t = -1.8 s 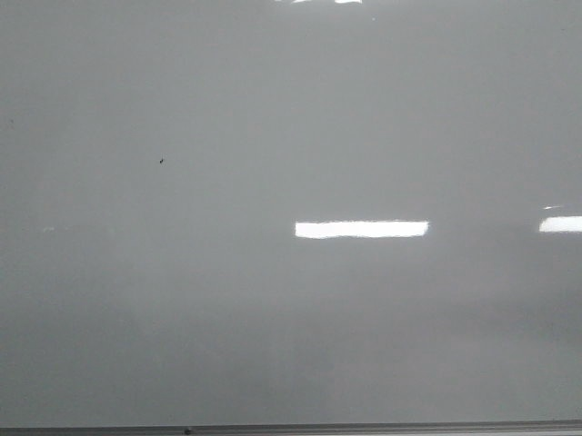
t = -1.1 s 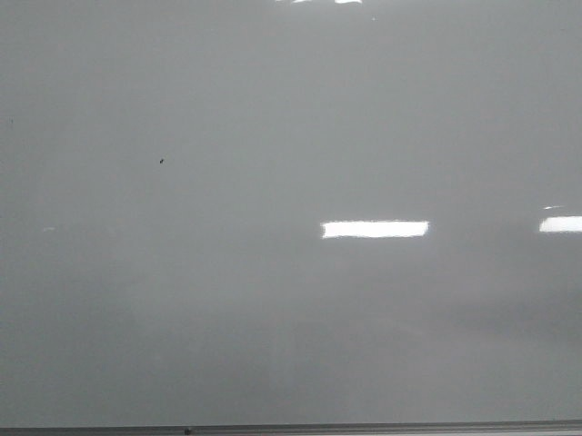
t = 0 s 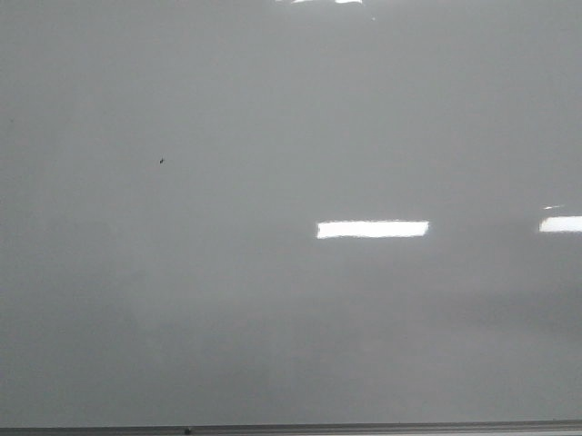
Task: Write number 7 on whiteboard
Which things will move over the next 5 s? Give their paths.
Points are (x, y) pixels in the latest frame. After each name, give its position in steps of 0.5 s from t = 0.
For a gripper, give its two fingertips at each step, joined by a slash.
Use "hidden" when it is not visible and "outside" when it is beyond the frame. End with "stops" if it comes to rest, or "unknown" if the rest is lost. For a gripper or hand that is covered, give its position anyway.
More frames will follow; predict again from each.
black whiteboard marker with taped red piece: hidden hidden hidden hidden hidden hidden hidden hidden hidden (117, 37) (180, 51)
left gripper: outside outside outside outside outside outside outside outside outside (132, 91)/(146, 60) (200, 116)/(223, 74)

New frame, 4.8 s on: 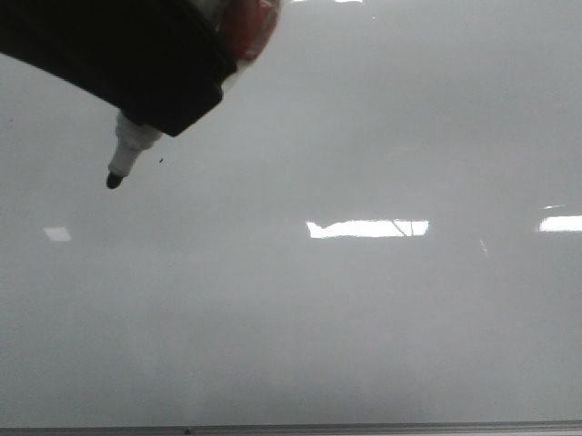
black whiteboard marker with taped red piece: (179, 50) (183, 53) (186, 56) (209, 51) (296, 16) (257, 11) (209, 61) (251, 72) (316, 102) (294, 198) (242, 125)
left gripper: (198, 116)/(221, 74) (202, 116)/(227, 73) (207, 116)/(232, 71) (210, 116)/(236, 69) outside outside outside outside outside outside outside
right gripper: outside outside outside outside outside outside (216, 36)/(230, 48) (258, 47)/(271, 58) (324, 76)/(337, 87) (298, 170)/(313, 182) (251, 82)/(276, 101)

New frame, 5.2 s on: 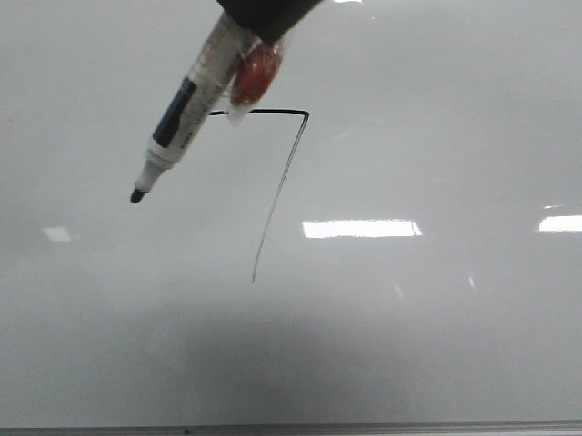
black whiteboard marker with taped red piece: (208, 75) (126, 89) (79, 93) (84, 107) (89, 134) hidden hidden hidden hidden hidden hidden
left gripper: outside outside (93, 194)/(108, 130) (89, 205)/(105, 148) (85, 233)/(102, 180) outside outside outside outside outside outside
right gripper: (238, 14)/(269, 36) (179, 5)/(209, 31) (147, 0)/(176, 26) (145, 5)/(180, 25) (141, 12)/(185, 25) outside outside outside outside outside outside

